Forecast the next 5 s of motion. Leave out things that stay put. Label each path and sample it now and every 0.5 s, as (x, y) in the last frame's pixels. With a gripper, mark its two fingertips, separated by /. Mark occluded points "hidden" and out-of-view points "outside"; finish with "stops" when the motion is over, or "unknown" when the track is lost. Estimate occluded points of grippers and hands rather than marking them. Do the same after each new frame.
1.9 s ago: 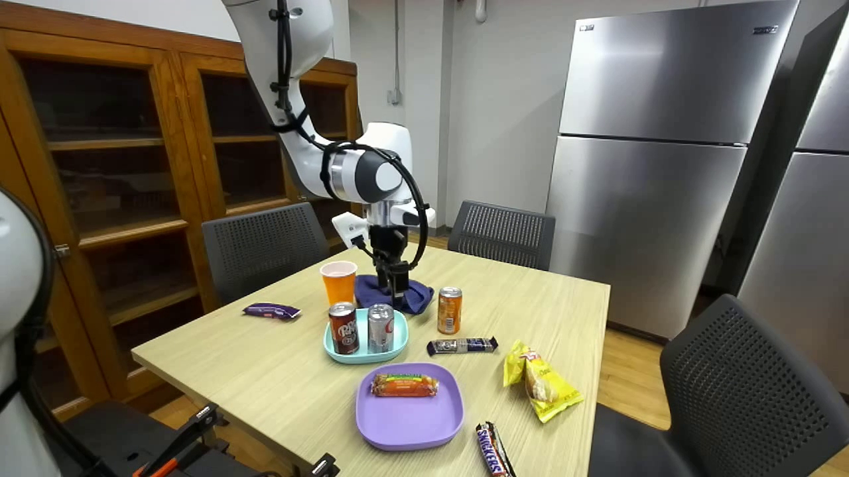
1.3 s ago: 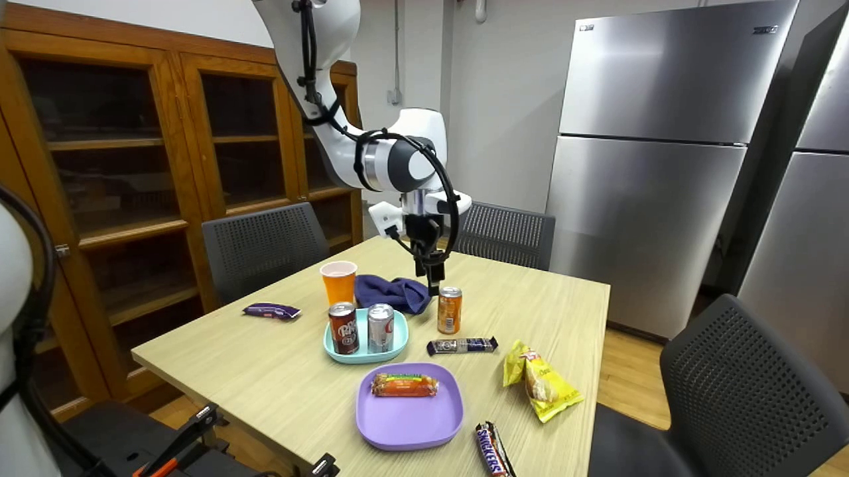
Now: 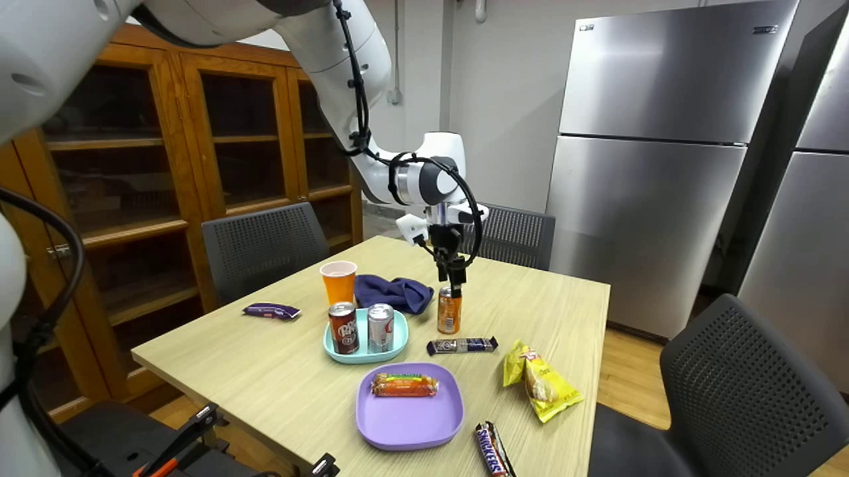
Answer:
orange soda can: (450, 310) (450, 310) (450, 310) (450, 310) (450, 310) (447, 305) (440, 286) (408, 281) (385, 295) (379, 302) (378, 305)
gripper: (458, 298)/(444, 282) (461, 298)/(447, 284) (462, 305)/(448, 291) (461, 307)/(447, 293) (458, 308)/(448, 298) (457, 306)/(447, 296) (451, 283)/(438, 274) (418, 276)/(403, 267) (395, 290)/(379, 280) (387, 296)/(371, 286) (389, 301)/(373, 292)

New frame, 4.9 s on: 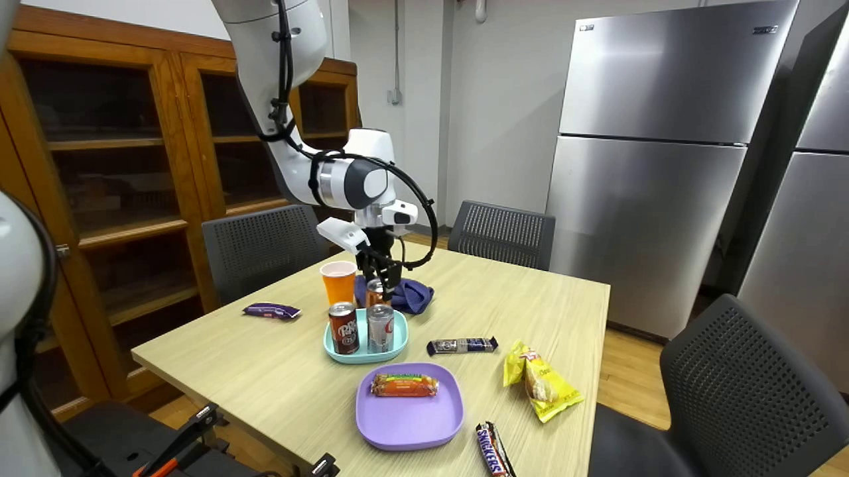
gripper: (388, 299)/(372, 290) (389, 304)/(373, 295) (391, 306)/(374, 298) (394, 304)/(378, 295) (397, 304)/(376, 293) (405, 296)/(381, 284) (419, 281)/(399, 266) (442, 292)/(427, 273) (457, 313)/(445, 293) (462, 332)/(451, 311) (466, 341)/(455, 320)

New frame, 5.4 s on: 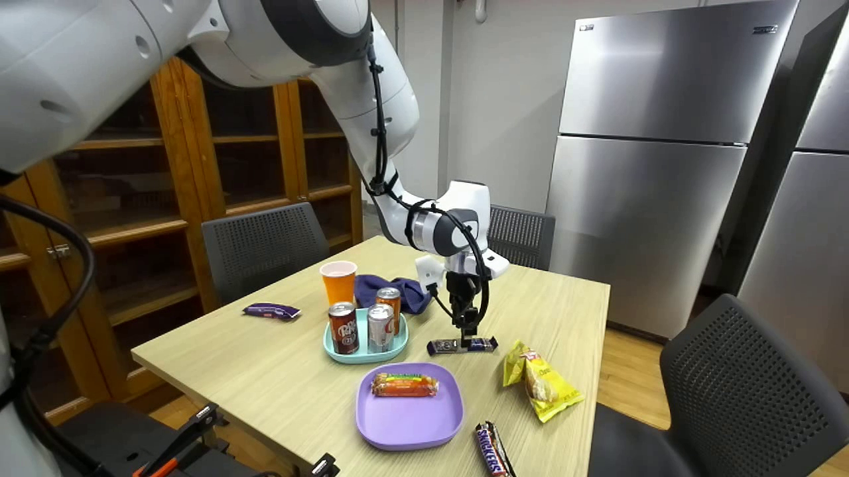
dark blue nut bar: (462, 346) (462, 346) (462, 341) (460, 331) (456, 317) (445, 326) (431, 345) (417, 362) (408, 369) (403, 376) (406, 388)
gripper: (468, 347)/(457, 326) (467, 352)/(458, 335) (465, 346)/(462, 341) (466, 333)/(464, 329) (462, 319)/(459, 314) (449, 324)/(447, 319) (431, 347)/(429, 341) (421, 368)/(419, 361) (411, 374)/(409, 367) (406, 381)/(405, 374) (410, 390)/(409, 383)

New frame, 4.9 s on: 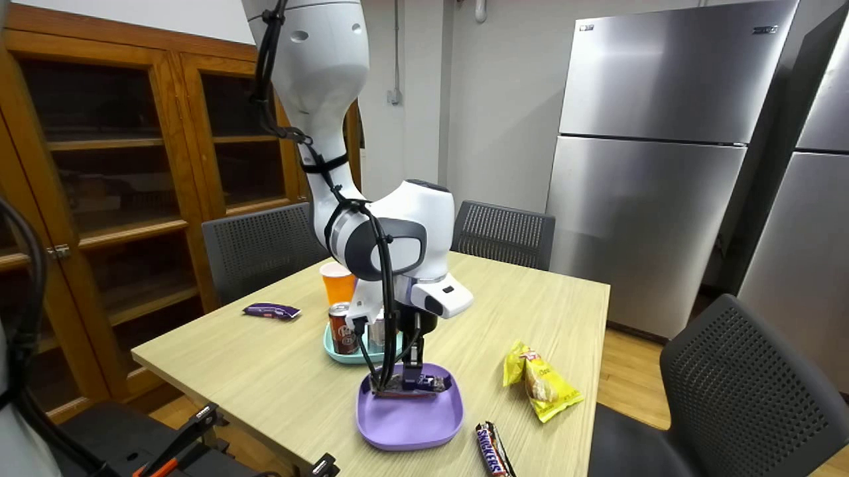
dark blue nut bar: (406, 384) (409, 404) stops
Snickers bar: (496, 456) (496, 456) (496, 456) (496, 456) (496, 456) (496, 456) (496, 456) (496, 456) (496, 456) (504, 457) (521, 458)
gripper: (409, 389)/(409, 382) (416, 389)/(414, 371) (439, 376)/(435, 342) (460, 392)/(466, 354) (460, 392)/(466, 354) (457, 403)/(477, 366) (466, 430)/(504, 399) (484, 455)/(530, 433) (480, 463)/(527, 444) (483, 456)/(506, 446) (501, 455)/(509, 451)

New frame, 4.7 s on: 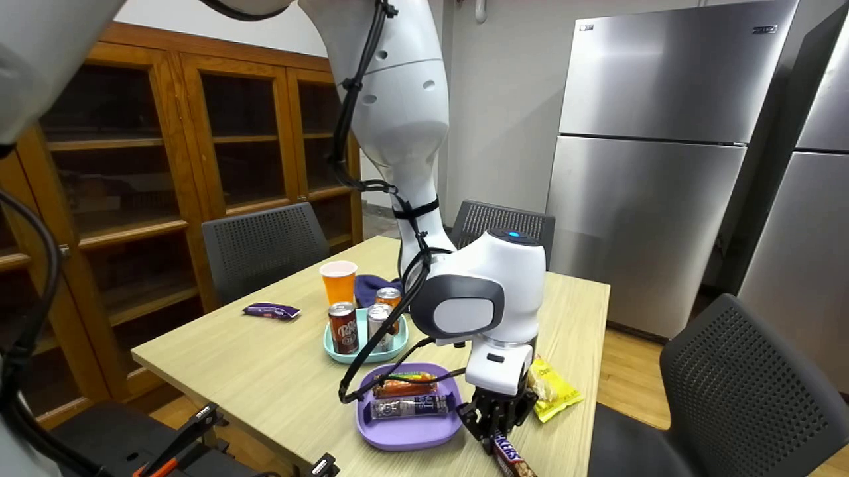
Snickers bar: (509, 458) (528, 457) (507, 427) (454, 393) (432, 393) (413, 394) (413, 417) (413, 430) stops
gripper: (489, 453)/(500, 448) (509, 456)/(518, 452) (483, 425)/(490, 419) (431, 400)/(435, 393) (391, 390)/(393, 384) (396, 407)/(396, 400) (400, 414)/(400, 407) (422, 423)/(418, 394) (428, 403)/(422, 367) (419, 387)/(411, 352) (419, 388)/(411, 352)

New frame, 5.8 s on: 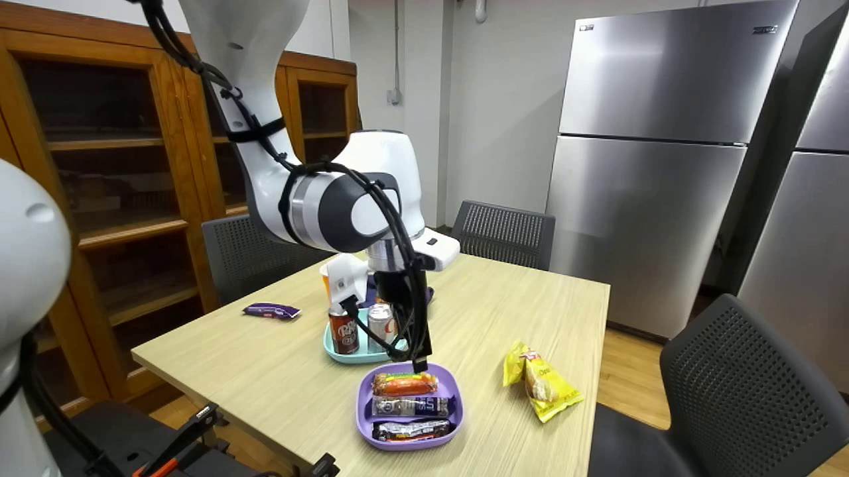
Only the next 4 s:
gripper: (422, 369)/(404, 339) (405, 322)/(377, 302) (364, 291)/(334, 275) (315, 285)/(288, 267) (283, 290)/(261, 271) (276, 294)/(258, 275) (275, 292)/(259, 274) (278, 293)/(262, 275) (282, 296)/(269, 277)

